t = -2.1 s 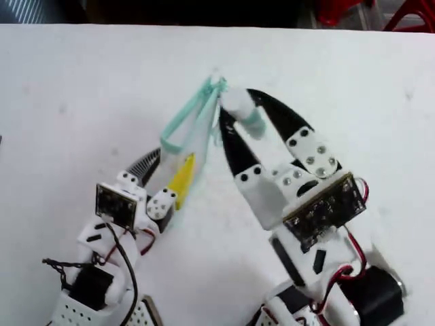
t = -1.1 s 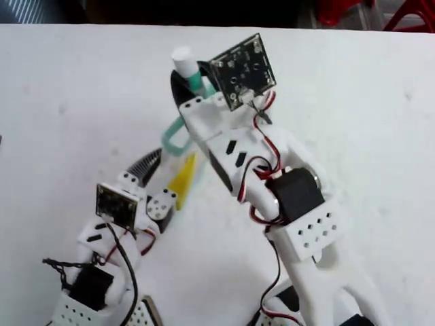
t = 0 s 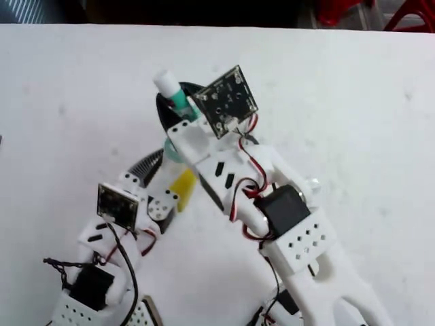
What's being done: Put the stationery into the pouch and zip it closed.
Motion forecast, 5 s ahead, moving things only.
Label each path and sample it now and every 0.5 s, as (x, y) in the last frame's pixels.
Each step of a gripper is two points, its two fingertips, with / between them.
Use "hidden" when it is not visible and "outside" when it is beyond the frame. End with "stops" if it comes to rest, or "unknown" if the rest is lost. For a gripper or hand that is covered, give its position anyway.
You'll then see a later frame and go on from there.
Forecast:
translucent teal zipper pouch: (191, 146) (189, 144) (188, 141) (189, 142) (186, 141) (183, 139) (185, 140) (187, 140) stops
green and white glue stick: (175, 96) (186, 109) (196, 122) hidden hidden hidden hidden hidden hidden hidden hidden
left gripper: (164, 149)/(196, 162) (161, 149)/(191, 159) (157, 150)/(186, 156) (159, 150)/(189, 157) (157, 148)/(190, 155) (153, 146)/(188, 150) (156, 146)/(189, 150) (159, 147)/(191, 151) stops
right gripper: (159, 93)/(180, 83) (168, 104)/(186, 93) (176, 115)/(192, 103) (170, 105)/(201, 80) (216, 110)/(255, 87) (282, 125)/(322, 112) (284, 140)/(321, 129) (286, 155)/(320, 146) (290, 163)/(321, 158) (294, 168)/(325, 168) (299, 172)/(328, 177)

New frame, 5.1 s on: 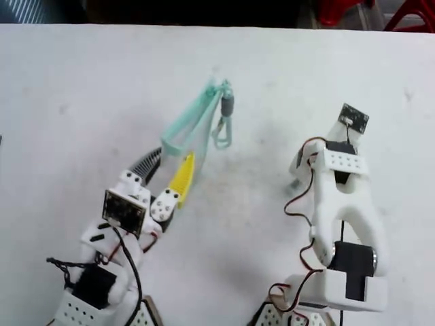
right gripper: (300, 173)/(328, 179) (300, 174)/(326, 181) (300, 176)/(323, 183) (299, 176)/(322, 182) (299, 176)/(321, 181) (296, 176)/(319, 178) (289, 175)/(315, 173) (287, 179)/(313, 176) (280, 182)/(306, 176) (279, 183)/(304, 178) (279, 184)/(302, 180)

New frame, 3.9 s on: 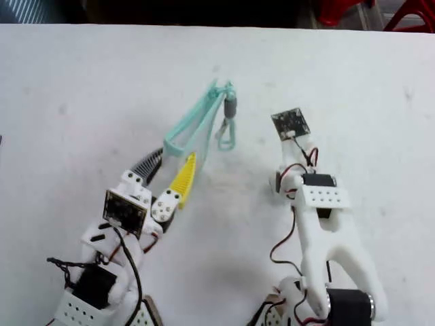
pale blue eraser: hidden hidden hidden (285, 194) (287, 195) (284, 174) (254, 87) (190, 87) (184, 83) (196, 101) (201, 104)
right gripper: (280, 182)/(306, 175) (279, 183)/(304, 177) (279, 184)/(303, 180) (278, 185)/(301, 182) (281, 189)/(299, 186) (277, 165)/(292, 163) (242, 83)/(263, 77) (178, 86)/(199, 77) (172, 79)/(192, 72) (184, 94)/(201, 86) (190, 106)/(212, 97)

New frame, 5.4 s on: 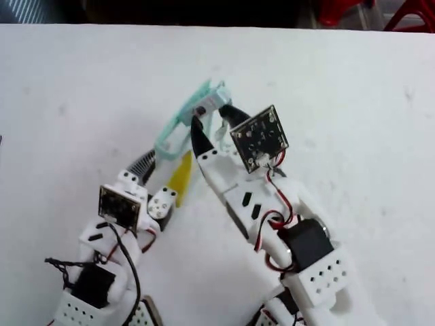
pale blue eraser: (205, 106) (205, 105) (205, 109) (205, 113) (205, 113) (196, 110) hidden hidden hidden hidden (178, 95)
right gripper: (194, 115)/(220, 106) (196, 109)/(223, 98) (190, 101)/(215, 88) (208, 78)/(234, 65) (212, 81)/(226, 75) (205, 92)/(212, 90) (181, 94)/(188, 91) (178, 83)/(184, 80) (181, 83)/(187, 80) (178, 89)/(184, 86) (175, 95)/(182, 92)

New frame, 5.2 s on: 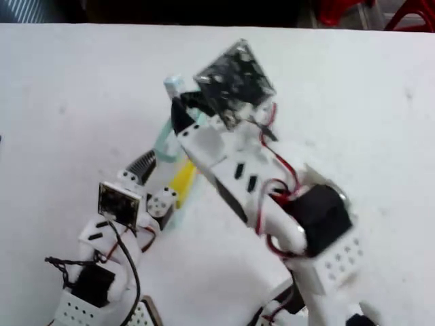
translucent teal zipper pouch: (185, 145) (186, 145) (186, 146) (187, 146) (187, 146) (186, 145) (186, 144) (194, 147) stops
left gripper: (156, 149)/(196, 153) (156, 150)/(197, 154) (157, 150)/(197, 154) (157, 150)/(198, 155) (158, 150)/(198, 155) (155, 151)/(194, 154) (153, 153)/(185, 151) (169, 153)/(192, 155) stops
right gripper: (174, 98)/(181, 94) (176, 94)/(183, 91) (179, 90)/(186, 87) (181, 86)/(188, 84) (179, 99)/(186, 97) (196, 101)/(204, 98) (228, 96)/(240, 89) (226, 124)/(249, 102) (220, 121)/(257, 88) (217, 113)/(242, 89) (206, 127)/(214, 121)

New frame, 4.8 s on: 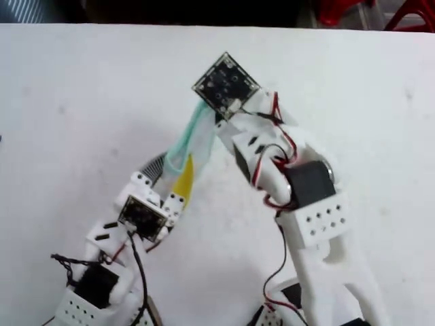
left gripper: (168, 153)/(191, 153) (169, 153)/(191, 155) (168, 152)/(190, 154) (167, 152)/(190, 154) (167, 152)/(190, 154) (169, 152)/(191, 153) (169, 152)/(191, 153) (166, 151)/(188, 152) (165, 152)/(187, 152) (166, 152)/(185, 157) (166, 151)/(183, 159)
right gripper: (217, 111)/(226, 104) (188, 151)/(194, 146) (193, 138)/(199, 134) (198, 125)/(205, 121) (192, 135)/(198, 131) (197, 145)/(204, 140) (212, 124)/(219, 119) (202, 115)/(209, 112) (198, 123)/(205, 120) (184, 163)/(190, 159) (179, 173)/(185, 168)

